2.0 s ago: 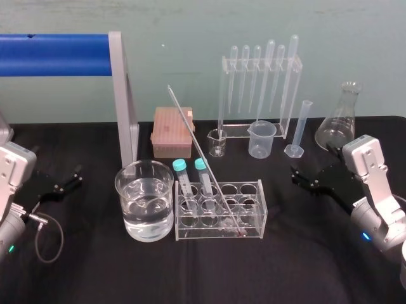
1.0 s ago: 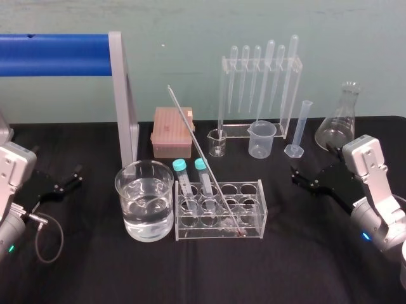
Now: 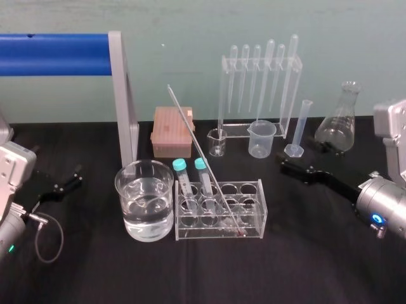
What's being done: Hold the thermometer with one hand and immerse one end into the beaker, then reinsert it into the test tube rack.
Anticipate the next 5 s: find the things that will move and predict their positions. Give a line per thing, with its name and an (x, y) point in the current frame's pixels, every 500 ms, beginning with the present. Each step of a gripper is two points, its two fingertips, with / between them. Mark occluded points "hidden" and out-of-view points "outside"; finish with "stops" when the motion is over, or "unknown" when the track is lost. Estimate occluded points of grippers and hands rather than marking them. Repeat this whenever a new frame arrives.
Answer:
glass thermometer: (205, 160) (205, 160) (205, 160) (205, 160) (205, 160) (205, 160) (205, 160) (205, 160) (207, 145) (211, 103) (198, 75)
robot's right gripper: (279, 154)/(309, 141) (215, 149)/(238, 128) (170, 139)/(195, 119) (160, 136)/(186, 116) (167, 139)/(192, 118) (168, 138)/(191, 118) (173, 133)/(186, 123) (181, 129)/(183, 128) (182, 119)/(184, 117) (204, 71)/(206, 69) (180, 11)/(182, 10)

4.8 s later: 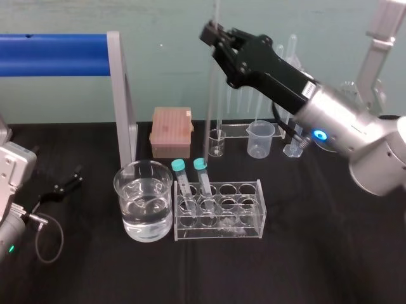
glass thermometer: (213, 71) (176, 81) (140, 91) (136, 134) (137, 148) (138, 144) (138, 143) (137, 144) stops
robot's right gripper: (203, 26)/(205, 24) (146, 5)/(148, 3) (125, 58)/(127, 56) (119, 101)/(121, 99) (118, 117)/(120, 115) (120, 113)/(122, 110) (120, 111)/(121, 109) (119, 113)/(120, 111) stops

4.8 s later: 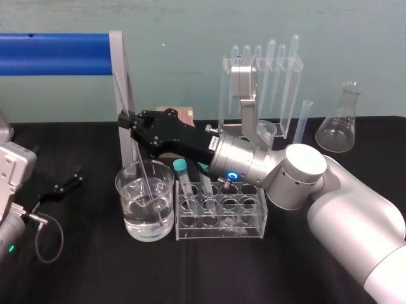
glass thermometer: (137, 147) (138, 146) (139, 146) (139, 148) (138, 149) (138, 149) (139, 150) (139, 150) (139, 151) (160, 136) (194, 111)
robot's right gripper: (118, 116)/(120, 114) (119, 114)/(121, 112) (120, 115)/(121, 113) (120, 117)/(121, 115) (119, 118)/(121, 116) (119, 118)/(121, 116) (120, 118)/(121, 116) (120, 119)/(122, 117) (120, 119)/(122, 117) (119, 111)/(121, 109) outside

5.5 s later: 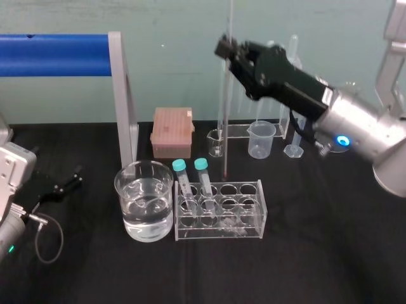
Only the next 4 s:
glass thermometer: (228, 86) (226, 108) (222, 130) (216, 147) (215, 153) (212, 156) (204, 162) stops
robot's right gripper: (217, 39)/(219, 37) (228, 79)/(230, 77) (210, 98)/(212, 96) (202, 119)/(203, 117) (199, 124)/(201, 122) (196, 125)/(201, 119) (190, 130)/(205, 112) (271, 132)/(300, 124) (278, 166)/(308, 159)

